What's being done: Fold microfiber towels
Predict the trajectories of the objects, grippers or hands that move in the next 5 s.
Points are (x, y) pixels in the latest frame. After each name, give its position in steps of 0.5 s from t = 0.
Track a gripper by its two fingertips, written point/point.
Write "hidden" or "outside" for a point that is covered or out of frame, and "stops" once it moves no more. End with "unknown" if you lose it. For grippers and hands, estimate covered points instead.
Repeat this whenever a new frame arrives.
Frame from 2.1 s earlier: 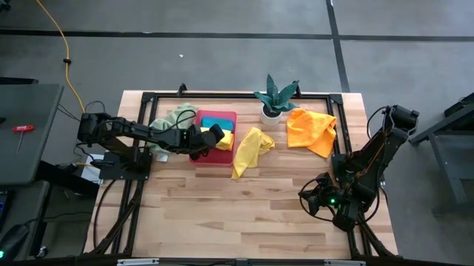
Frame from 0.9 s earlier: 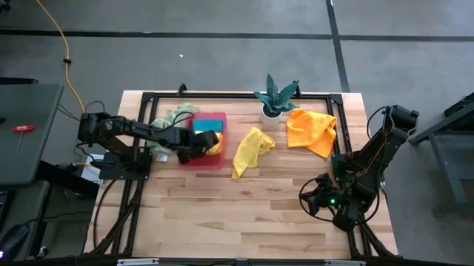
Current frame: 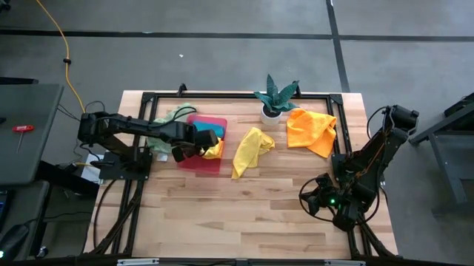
robot's left gripper: (199, 151)/(204, 148) (204, 141)/(210, 141) (221, 179)/(221, 186) (217, 196)/(215, 203) (216, 183)/(215, 189) (200, 163)/(199, 168) stops
robot's right gripper: (300, 196)/(300, 196) (300, 196)/(300, 196) (297, 193)/(297, 193) (294, 185)/(294, 185) (290, 160)/(290, 160) (307, 150)/(314, 147) (319, 158)/(325, 155) (324, 158)/(329, 155) (325, 159)/(329, 155) (326, 160)/(329, 156) (327, 159)/(327, 159)

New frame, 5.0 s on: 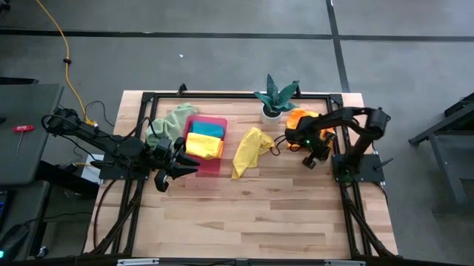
orange microfiber towel: (310, 133) (295, 162) (283, 197) (277, 183) (280, 181) (266, 179) (252, 172) (238, 165) stops
robot's left gripper: (200, 165)/(198, 170) (200, 164)/(198, 168) (200, 161)/(198, 166) (201, 160)/(199, 164) (202, 157)/(201, 162) (210, 164)/(209, 168) (209, 172)/(208, 176) (207, 184)/(207, 189) (194, 191)/(196, 199) (197, 181)/(201, 188) (199, 178)/(204, 185)
robot's right gripper: (327, 160)/(327, 160) (315, 190)/(315, 190) (290, 189)/(290, 189) (292, 166)/(292, 166) (280, 163)/(280, 163) (244, 143)/(244, 143) (251, 137)/(251, 137) (261, 143)/(261, 143) stops

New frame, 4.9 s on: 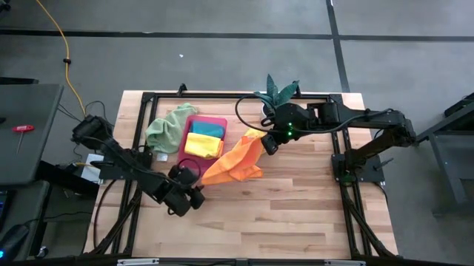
orange microfiber towel: (236, 163) (236, 163) (240, 166) (253, 172) (244, 174) (216, 185) (211, 188) stops
robot's left gripper: (198, 179)/(204, 186) (200, 180)/(203, 184) (206, 184)/(206, 184) (210, 169)/(210, 169) (190, 170)/(190, 170) (182, 189)/(182, 189) (184, 207)/(184, 207) (186, 206)/(186, 206) stops
robot's right gripper: (262, 140)/(262, 140) (262, 140)/(262, 140) (277, 146)/(277, 146) (305, 161)/(305, 161) (317, 164)/(317, 164) (321, 186)/(321, 186) (285, 203)/(285, 203) (248, 205)/(249, 197) (225, 208)/(223, 198) (228, 203)/(227, 197) (231, 196)/(231, 196)

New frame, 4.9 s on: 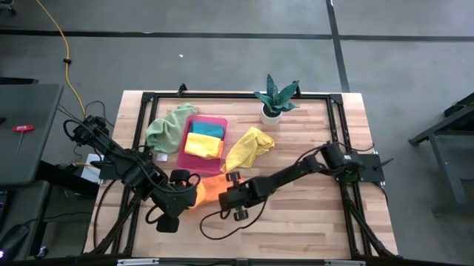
orange microfiber towel: (211, 189) (215, 196) (246, 186) (254, 173) (251, 169) (247, 184) (248, 204) (245, 214) (244, 214) (244, 210) (244, 209)
robot's left gripper: (188, 208)/(188, 208) (187, 204)/(187, 204) (199, 188)/(199, 188) (211, 169)/(211, 169) (200, 159)/(200, 159) (200, 199)/(200, 199) (200, 239)/(200, 239) (193, 255)/(193, 255) (198, 233)/(198, 233) (198, 212)/(198, 212) (200, 206)/(200, 206)
robot's right gripper: (230, 197)/(230, 197) (251, 188)/(251, 188) (287, 168)/(287, 168) (306, 156)/(306, 156) (307, 153)/(307, 153) (304, 194)/(304, 194) (301, 217)/(301, 217) (300, 244)/(300, 244) (294, 224)/(294, 224) (290, 201)/(290, 201) (290, 196)/(290, 196)

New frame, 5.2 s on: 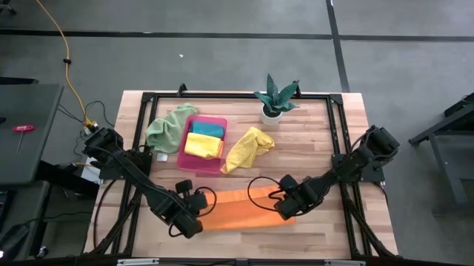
robot's left gripper: (200, 206)/(200, 206) (198, 204)/(198, 204) (199, 202)/(199, 203) (194, 194)/(196, 198) (192, 190)/(195, 199) (197, 209)/(199, 218) stops
robot's right gripper: (290, 197)/(290, 197) (288, 196)/(288, 196) (288, 195)/(288, 195) (289, 194)/(294, 190) (293, 192)/(299, 185) (287, 202)/(291, 193) (289, 196)/(290, 189) (289, 198)/(290, 192) (288, 197)/(288, 192) (279, 192)/(279, 192) (282, 186)/(282, 186)

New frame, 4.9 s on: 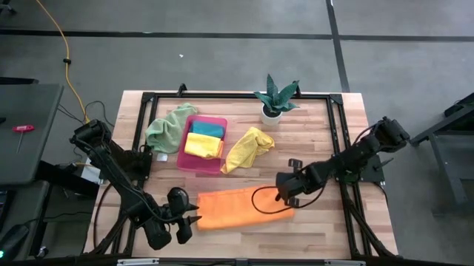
robot's left gripper: (199, 209)/(202, 217) (200, 206)/(203, 213) (204, 198)/(207, 203) (200, 200)/(203, 204) (197, 195)/(201, 202) (200, 194)/(204, 200) (202, 194)/(205, 200) (200, 194)/(204, 199) (201, 198)/(201, 198) (200, 195)/(200, 195) (198, 189)/(198, 189)

